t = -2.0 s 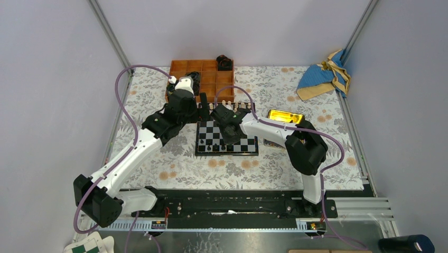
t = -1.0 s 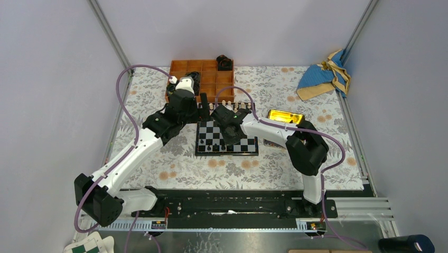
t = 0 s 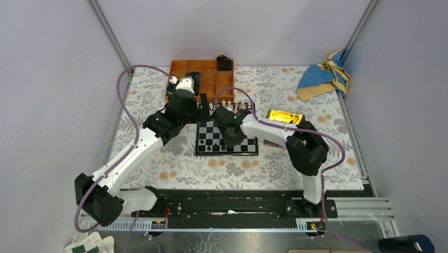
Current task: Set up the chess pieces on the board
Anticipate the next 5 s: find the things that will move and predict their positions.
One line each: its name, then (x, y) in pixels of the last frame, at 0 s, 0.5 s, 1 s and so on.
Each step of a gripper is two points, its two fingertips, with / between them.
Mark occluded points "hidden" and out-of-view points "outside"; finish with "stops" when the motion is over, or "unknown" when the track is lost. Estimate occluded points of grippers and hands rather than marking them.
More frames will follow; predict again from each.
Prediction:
right gripper: (227, 147)/(234, 145) (227, 137)/(233, 136) (259, 120)/(265, 120) (273, 123)/(279, 124) (276, 124)/(282, 126) (279, 126)/(285, 127) (282, 127)/(288, 128) (283, 127)/(287, 129) (283, 126)/(287, 128) (276, 126)/(280, 127) (266, 126)/(270, 126)

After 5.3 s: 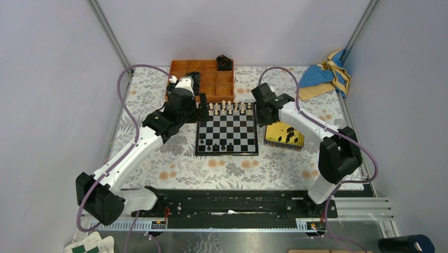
right gripper: (260, 126)/(264, 125) (256, 132)/(260, 132) (252, 139)/(257, 139) (249, 146)/(253, 145) (248, 145)/(253, 144) (247, 144)/(253, 143) (248, 141)/(254, 141) (263, 128)/(269, 129) (272, 130)/(279, 131) (276, 135)/(282, 136) (276, 136)/(282, 138)

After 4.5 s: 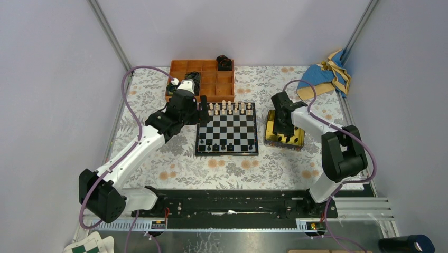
black pawn: (280, 139) (280, 139) (279, 138) (278, 136) (275, 133) (274, 131) stops
right gripper: (276, 135)/(282, 136) (276, 136)/(282, 138) (277, 136)/(282, 138) (277, 134)/(282, 136) (276, 131)/(281, 133) (275, 129)/(280, 130) stops

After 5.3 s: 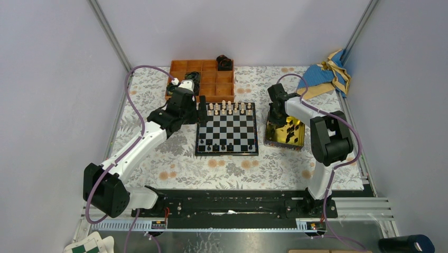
left gripper: (194, 97)/(202, 96) (194, 97)/(202, 96) (194, 97)/(202, 96) (194, 97)/(202, 96) (194, 97)/(202, 96) (194, 97)/(202, 96) (190, 100)/(199, 98) (185, 104)/(193, 102) (181, 106)/(190, 104) stops
right gripper: (273, 126)/(279, 128) (272, 128)/(277, 129) (272, 128)/(276, 130) (272, 128)/(276, 129) (271, 125)/(275, 126) (255, 123)/(259, 123) (240, 128)/(244, 127) (228, 132)/(232, 131) (220, 138)/(224, 136) (215, 140)/(219, 139) (214, 141)/(219, 140)

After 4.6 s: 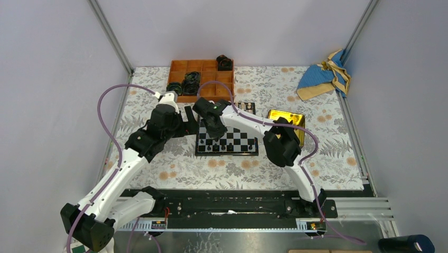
left gripper: (179, 108)/(188, 106) (179, 108)/(188, 106) (179, 108)/(188, 106) (179, 108)/(188, 106) (180, 107)/(188, 105) (178, 105)/(186, 102) (173, 103)/(182, 100) (170, 101)/(178, 99) stops
right gripper: (215, 140)/(219, 139) (214, 142)/(219, 140) (214, 142)/(218, 140) (214, 141)/(219, 140) (214, 135)/(220, 133) (231, 126)/(237, 126) (261, 121)/(267, 122) (284, 118)/(290, 120) (286, 119)/(292, 121) (288, 121)/(293, 122) (288, 122)/(293, 123)

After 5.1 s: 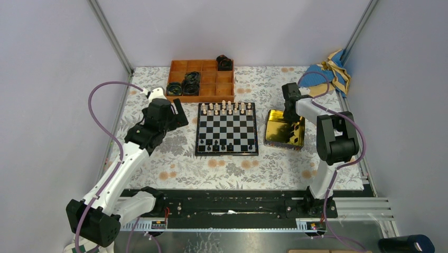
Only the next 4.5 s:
black pawn: (290, 123) (290, 121) (289, 120) hidden hidden hidden hidden (223, 142) stops
right gripper: (288, 122)/(293, 123) (288, 120)/(292, 121) (287, 118)/(291, 120) (260, 121)/(264, 121) (235, 125)/(239, 123) (226, 133)/(230, 132) (221, 140)/(225, 139) stops

